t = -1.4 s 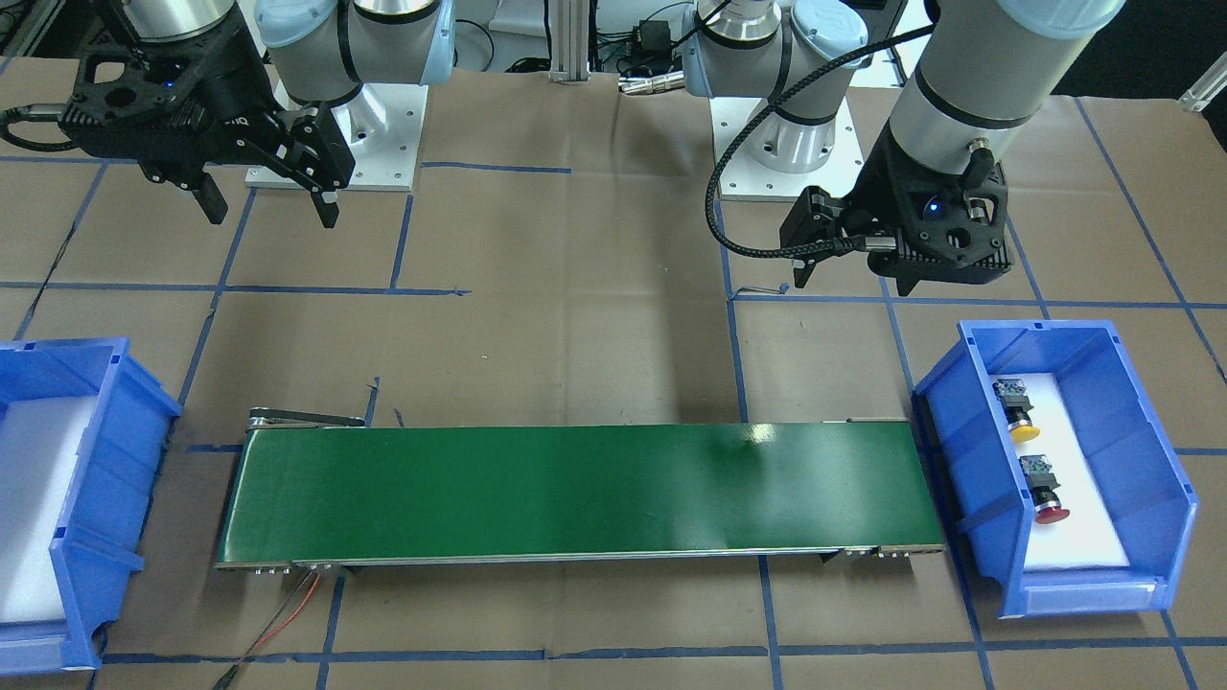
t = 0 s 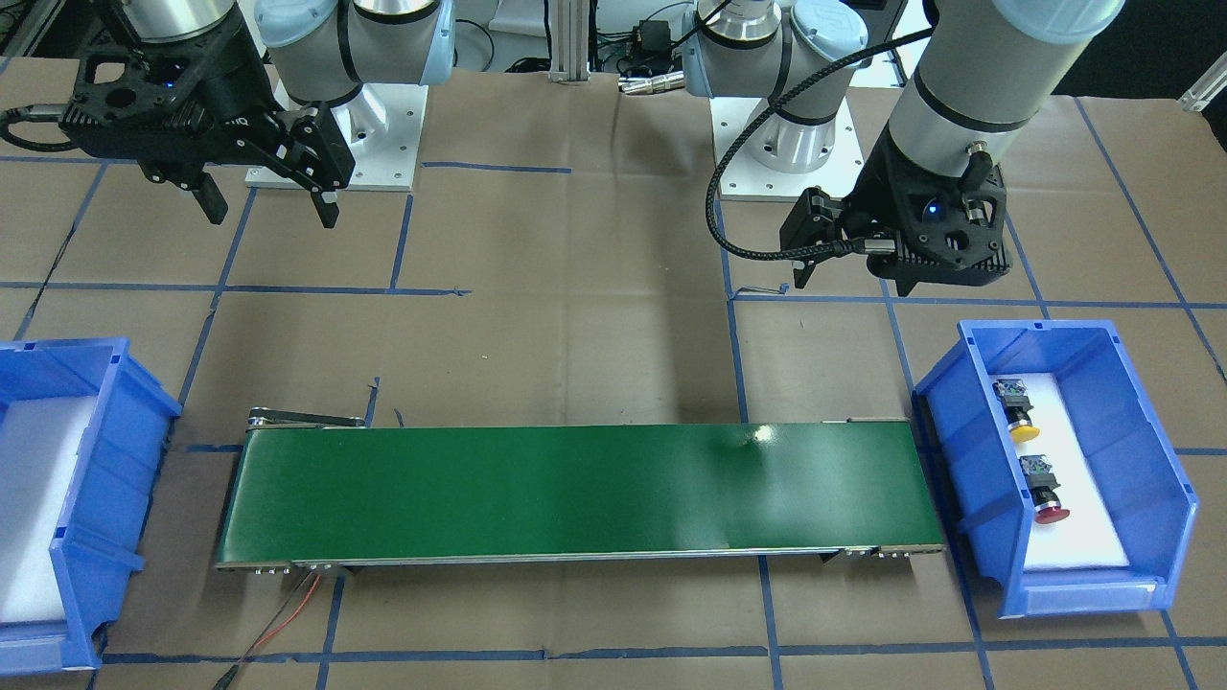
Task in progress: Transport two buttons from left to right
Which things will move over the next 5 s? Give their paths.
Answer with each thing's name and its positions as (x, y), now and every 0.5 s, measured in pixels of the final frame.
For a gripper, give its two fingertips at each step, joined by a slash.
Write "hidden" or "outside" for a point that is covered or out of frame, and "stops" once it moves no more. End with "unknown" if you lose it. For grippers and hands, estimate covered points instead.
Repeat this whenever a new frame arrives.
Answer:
robot's left gripper: (898, 290)/(806, 284) (962, 299)/(871, 295) (1100, 303)/(1017, 300) (1145, 310)/(1069, 308) (1107, 346)/(1035, 346) (1076, 383)/(1007, 383) (1069, 406)/(1002, 406) (1067, 416)/(1002, 415) (1059, 424)/(998, 422) (1043, 426)/(984, 424) (1032, 427)/(992, 427)

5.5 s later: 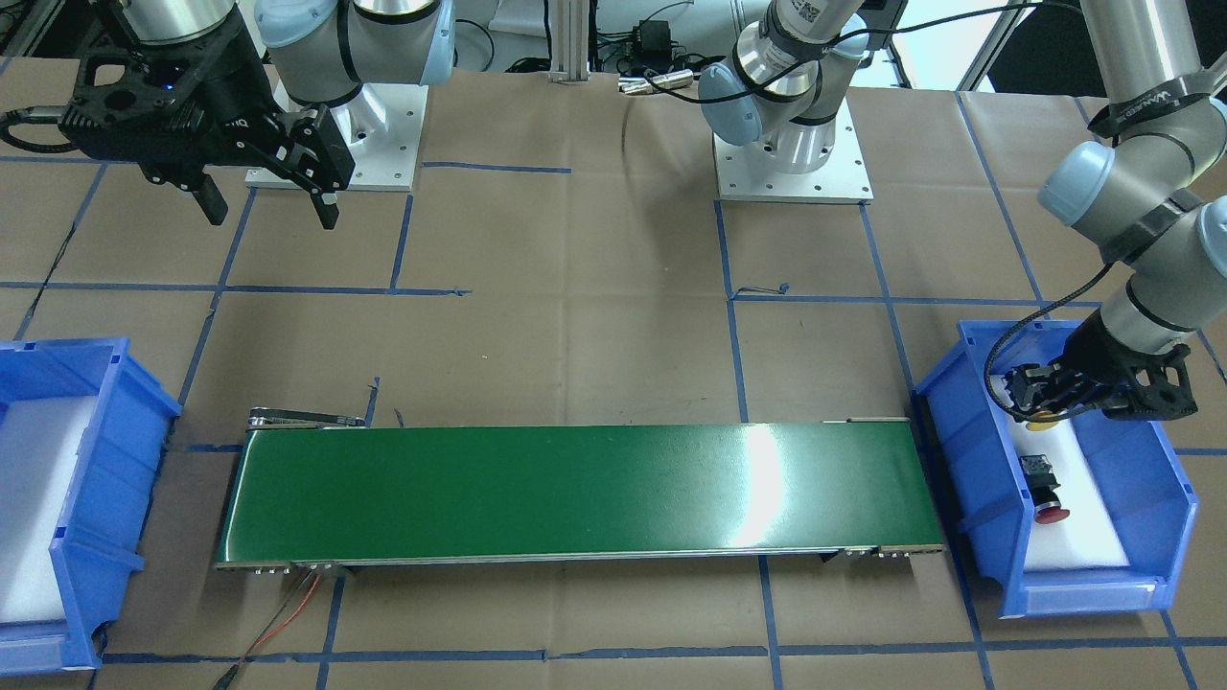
yellow push button: (1033, 399) (1062, 380) (1091, 361) (1016, 392) (927, 430) (871, 457) (857, 470) (842, 475) (826, 475) (809, 475) (793, 475)
robot's left gripper: (1037, 417)/(1015, 418) (1080, 374)/(1056, 373) (1104, 374)/(1078, 372) (1014, 408)/(986, 404) (909, 456)/(881, 451) (874, 481)/(848, 477) (876, 494)/(846, 489) (923, 490)/(845, 479) (959, 441)/(873, 428) (1005, 427)/(917, 417) (1115, 423)/(1032, 419)

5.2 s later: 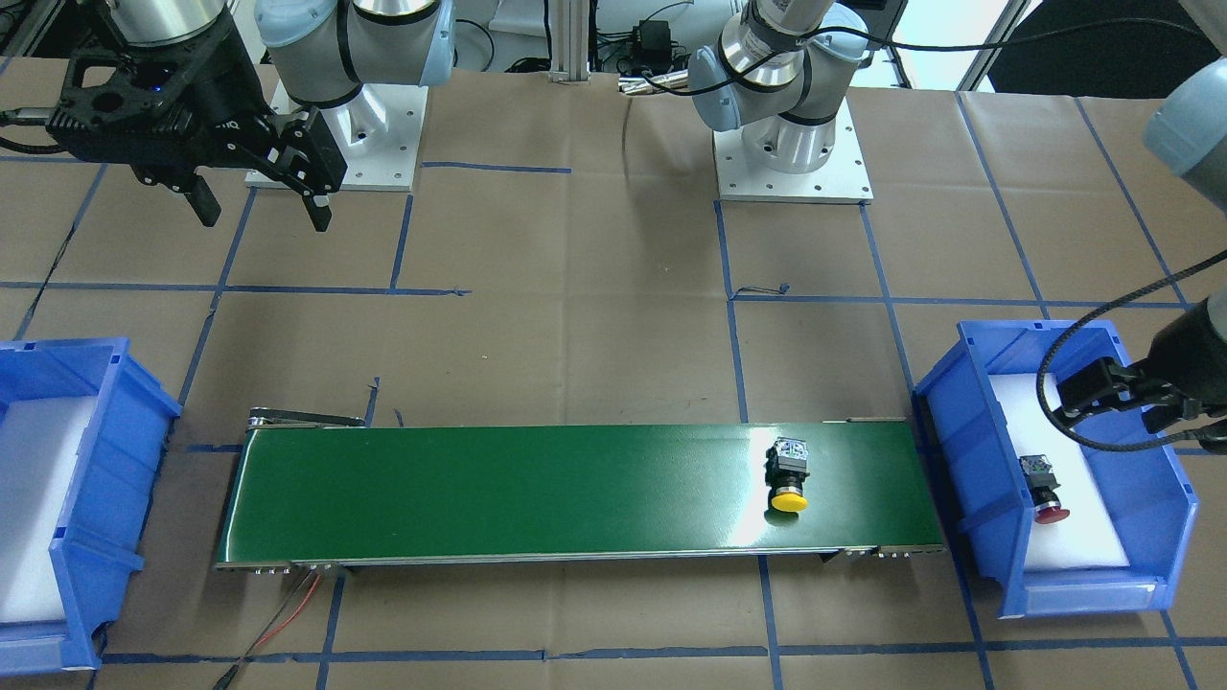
yellow push button: (788, 475) (771, 475) (753, 475) (735, 475) (716, 476) (697, 477) (680, 477) (664, 477) (647, 477) (628, 478) (607, 479)
red push button: (1043, 489) (1043, 489) (1043, 489) (1043, 489) (1043, 489) (1043, 489) (1049, 488) (1056, 487) (1077, 471) (1097, 444) (1076, 415)
robot's left gripper: (1145, 426)/(1064, 423) (1157, 444)/(1080, 443) (1136, 477)/(1061, 476) (1116, 492)/(1045, 491) (1089, 490)/(1022, 490) (1076, 490)/(1010, 490) (1059, 492)/(1013, 492) (1061, 492)/(1031, 493) (1087, 482)/(1055, 483) (1113, 440)/(1079, 441) (1091, 424)/(1055, 423)
robot's right gripper: (321, 224)/(219, 220) (321, 224)/(219, 220) (321, 225)/(220, 220) (323, 224)/(222, 220) (323, 225)/(222, 221) (322, 232)/(221, 227) (336, 265)/(241, 260) (345, 342)/(253, 337) (351, 398)/(260, 391) (355, 423)/(266, 416) (356, 427)/(267, 420)

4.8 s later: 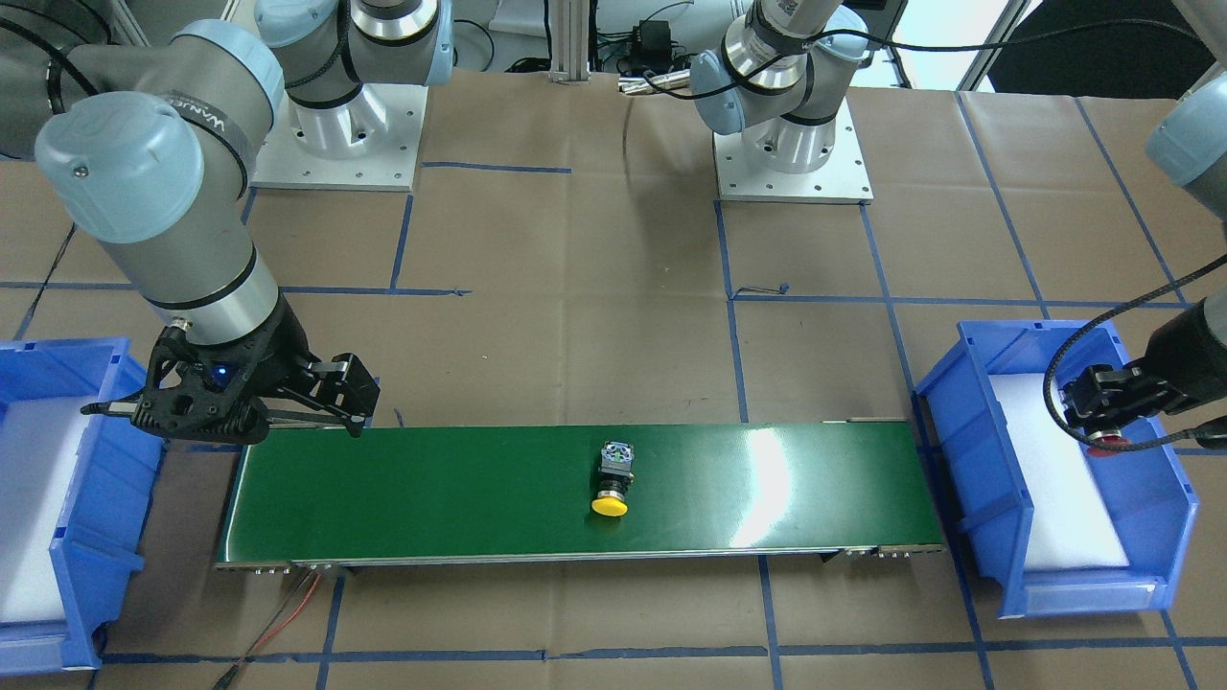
yellow push button: (613, 479) (594, 479) (574, 479) (553, 480) (532, 480) (511, 481) (491, 481) (471, 481) (449, 482) (427, 482) (404, 483)
red push button: (1097, 412) (1027, 421) (957, 429) (921, 444) (908, 463) (895, 482) (880, 486) (863, 487) (844, 487) (824, 487) (804, 487)
robot's left gripper: (1106, 422)/(1071, 422) (1036, 433)/(999, 431) (960, 441)/(922, 437) (928, 448)/(892, 445) (912, 481)/(878, 478) (908, 488)/(875, 487) (899, 488)/(866, 487) (937, 482)/(861, 479) (955, 431)/(871, 427) (933, 348)/(842, 344) (903, 307)/(810, 301)
robot's right gripper: (356, 426)/(267, 419) (356, 427)/(268, 420) (357, 427)/(269, 420) (362, 437)/(275, 431) (377, 460)/(292, 456) (389, 480)/(306, 478) (389, 484)/(306, 482) (405, 483)/(325, 483) (423, 477)/(347, 477) stops

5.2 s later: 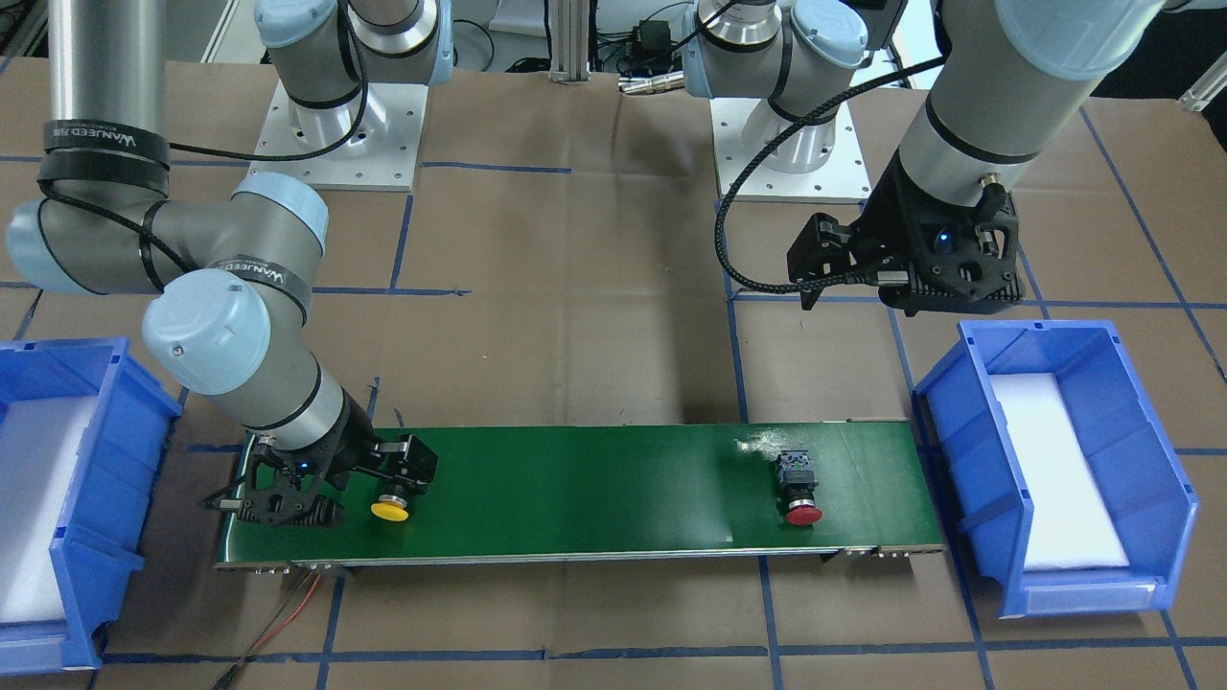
yellow push button: (397, 483) (370, 484) (355, 485) hidden hidden hidden hidden hidden (51, 443) (60, 443) (65, 443)
red push button: (798, 487) (776, 487) (762, 487) (745, 487) (720, 488) (696, 489) (680, 490) (661, 491) (637, 491) (618, 491) (600, 491)
robot's right gripper: (422, 484)/(349, 481) (402, 488)/(330, 482) (385, 485)/(338, 481) (377, 474)/(345, 472) (280, 472)/(243, 472) (4, 459)/outside outside (46, 440)/(10, 449) (89, 440)/(56, 449) (96, 438)/(62, 447) (90, 436)/(18, 455)

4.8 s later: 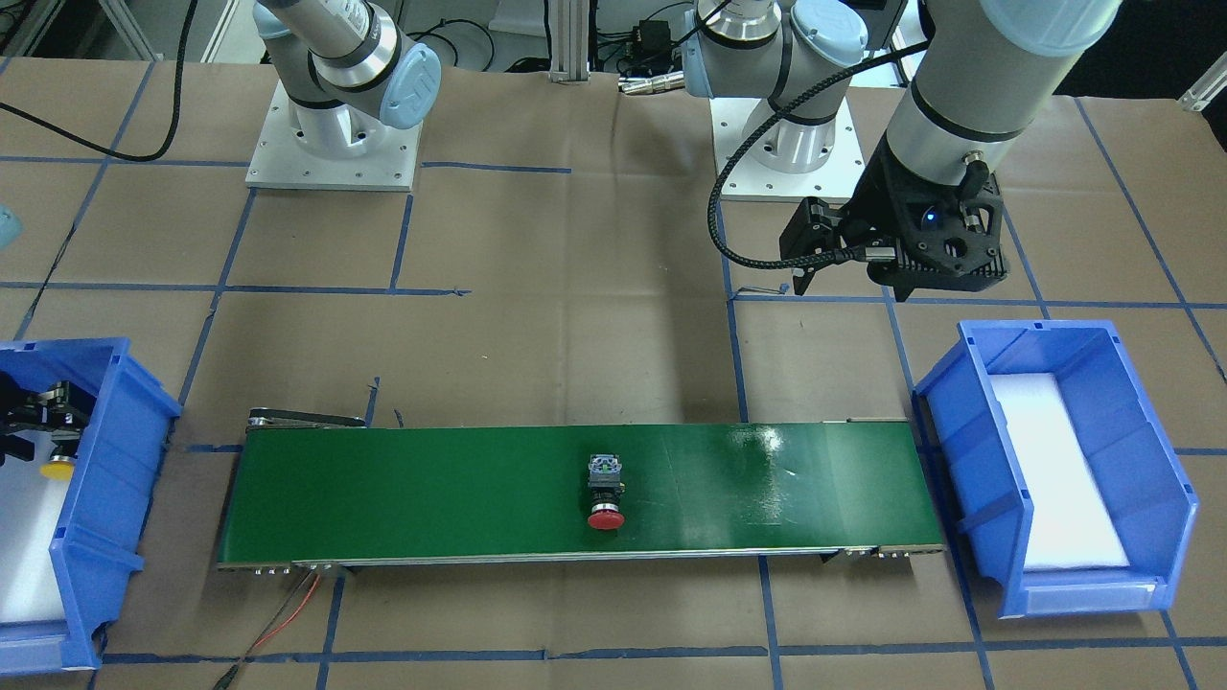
red push button: (606, 491) (587, 492) (572, 493) (552, 493) (532, 493) (512, 493) (490, 494) (470, 495) (449, 495) (431, 496) (413, 497)
robot's right gripper: (96, 438)/(42, 452) (58, 431)/outside (7, 400)/outside (81, 392)/outside (239, 377)/(137, 368) (333, 390)/(235, 388) (369, 412)/(278, 414) (390, 435)/(303, 440) (399, 461)/(316, 462) (419, 470)/(339, 469) (427, 483)/(351, 481)

